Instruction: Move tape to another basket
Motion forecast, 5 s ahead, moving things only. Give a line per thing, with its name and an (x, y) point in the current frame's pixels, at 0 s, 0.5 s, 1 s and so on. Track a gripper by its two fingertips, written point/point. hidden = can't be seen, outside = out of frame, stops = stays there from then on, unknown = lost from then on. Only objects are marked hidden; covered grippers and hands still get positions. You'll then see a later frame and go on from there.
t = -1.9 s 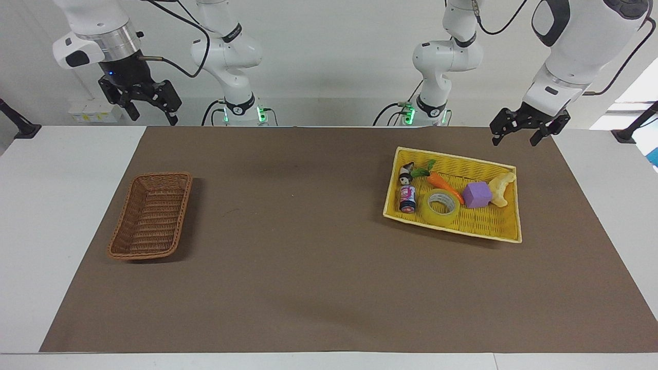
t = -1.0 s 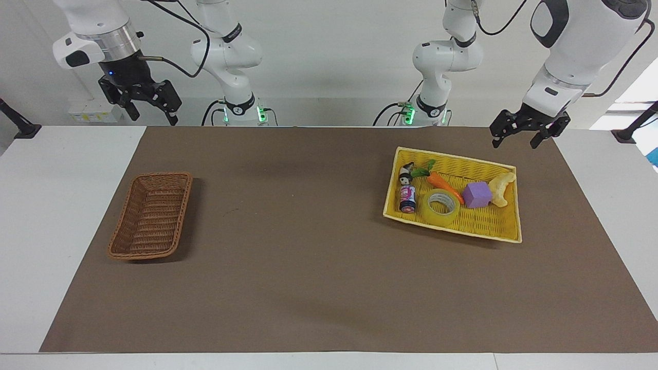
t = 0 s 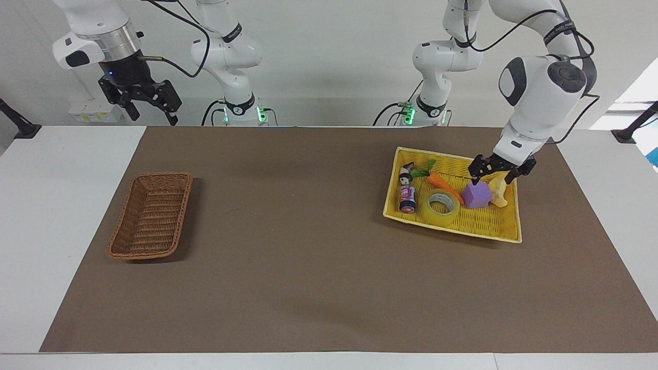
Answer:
yellow tape roll: (440, 208) (440, 208) (438, 209) (432, 206) (417, 198) (390, 184) (351, 161) (320, 141) (306, 132) (298, 129) (288, 128)
robot's left gripper: (476, 183)/(507, 181) (439, 206)/(465, 204) (439, 210)/(452, 209) (446, 207)/(452, 207) (448, 202)/(454, 201) (395, 189)/(402, 189) (350, 163)/(356, 164) (323, 147)/(330, 149) (311, 142)/(318, 144) (301, 136)/(308, 138) (300, 123)/(324, 131)
robot's right gripper: (139, 119)/(174, 123) (140, 119)/(175, 123) (140, 119)/(176, 124) (141, 120)/(177, 124) (163, 120)/(199, 121) (201, 129)/(236, 124) (255, 128)/(284, 114) (272, 135)/(299, 118) (275, 136)/(300, 119) (287, 131)/(294, 126) (286, 132)/(286, 132)

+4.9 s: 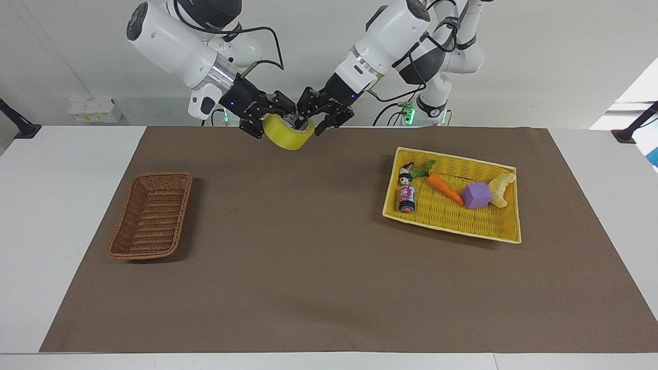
yellow tape roll: (289, 127) (280, 130) (237, 136) (204, 146) (176, 175) (157, 202) (156, 210) (155, 213) (153, 218) stops
robot's left gripper: (299, 124)/(321, 132) (325, 122)/(351, 128) (388, 141)/(418, 143) (448, 157)/(479, 156) (467, 156)/(498, 154) (487, 156)/(520, 155) (486, 154)/(519, 154) (486, 152)/(519, 151) (490, 144)/(524, 145) (498, 144)/(532, 144) (498, 144)/(532, 144)
robot's right gripper: (286, 132)/(286, 132) (262, 138)/(262, 138) (208, 149)/(208, 149) (172, 174)/(172, 174) (158, 191)/(158, 191) (160, 211)/(160, 211) (153, 215)/(162, 210) (125, 220)/(146, 209) (104, 216)/(133, 211) (113, 201)/(147, 201) (125, 155)/(158, 157)

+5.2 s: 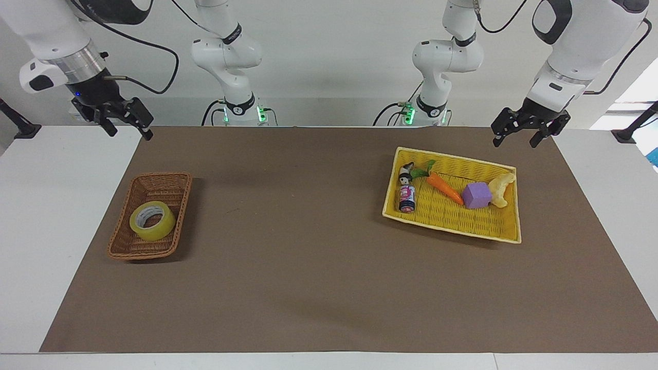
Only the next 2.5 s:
robot's right gripper: (117, 132)/(149, 135) (131, 123)/(162, 128) (134, 121)/(165, 126) (142, 113)/(179, 117) (137, 109)/(171, 115) (136, 110)/(171, 115)

